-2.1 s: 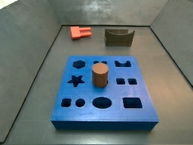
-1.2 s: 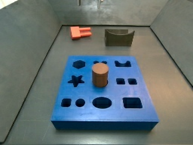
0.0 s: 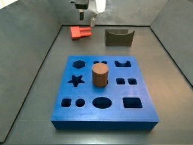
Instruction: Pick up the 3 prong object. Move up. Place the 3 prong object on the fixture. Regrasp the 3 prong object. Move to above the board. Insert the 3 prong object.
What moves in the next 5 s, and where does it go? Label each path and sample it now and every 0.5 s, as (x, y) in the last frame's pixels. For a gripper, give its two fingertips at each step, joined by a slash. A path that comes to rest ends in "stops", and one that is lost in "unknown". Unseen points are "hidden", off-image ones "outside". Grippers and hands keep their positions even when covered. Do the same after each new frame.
red three-prong object: (80, 32) (80, 32) (80, 32) (80, 32) (80, 32) (80, 32) (79, 31) (79, 28) (80, 23) (80, 14) (79, 5)
gripper: (93, 26)/(83, 21) (89, 32)/(82, 26) (87, 35)/(83, 29) (87, 36)/(83, 30) (87, 40)/(84, 33) (86, 38)/(85, 35) (86, 37)/(85, 34) (87, 36)/(85, 33) (87, 29)/(85, 26) (87, 21)/(86, 18) (87, 11)/(85, 9)

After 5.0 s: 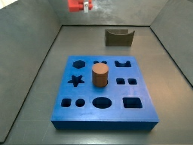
red three-prong object: (79, 5) hidden hidden hidden hidden (116, 1) (118, 1) (120, 4) (120, 17) (120, 27) (122, 29)
gripper: (87, 11)/(85, 9) (86, 1)/outside outside outside outside (121, 1)/(112, 2) (124, 2)/(115, 2) (124, 11)/(115, 11) (123, 26)/(115, 27) (126, 36)/(112, 36) (130, 27)/(112, 27)

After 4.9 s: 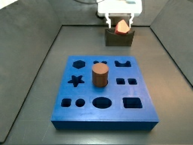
gripper: (129, 29)/(112, 29) (132, 16)/(113, 16) (136, 5)/(115, 4) (138, 2)/outside (137, 2)/outside outside outside outside (132, 2)/(112, 1) (129, 17)/(110, 17) (127, 29)/(110, 29)

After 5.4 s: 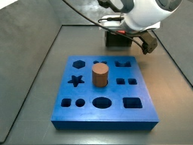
red three-prong object: (122, 29) (122, 26) (130, 10) (133, 1) hidden hidden hidden hidden (92, 1) (91, 6) (90, 15)
gripper: (128, 32)/(110, 32) (124, 30)/(116, 31) (134, 12)/(125, 13) outside outside outside outside outside outside outside (100, 6)/(87, 3)

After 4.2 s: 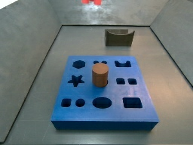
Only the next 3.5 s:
red three-prong object: (92, 1) (91, 9) (90, 18) (97, 32) (99, 38) (103, 46) (97, 49) (97, 62)
blue board with shaped holes: (104, 91) (104, 91) (104, 91) (104, 91) (104, 91) (104, 91) (101, 91) (102, 98)
brown cylinder: (100, 75) (100, 75) (100, 75) (100, 75) (100, 75) (100, 75) (98, 75) (98, 81)
gripper: outside outside (98, 16)/(87, 12) (100, 34)/(93, 28) (102, 40)/(96, 35) (106, 49)/(100, 43) (99, 54)/(94, 48) (100, 68)/(95, 61)

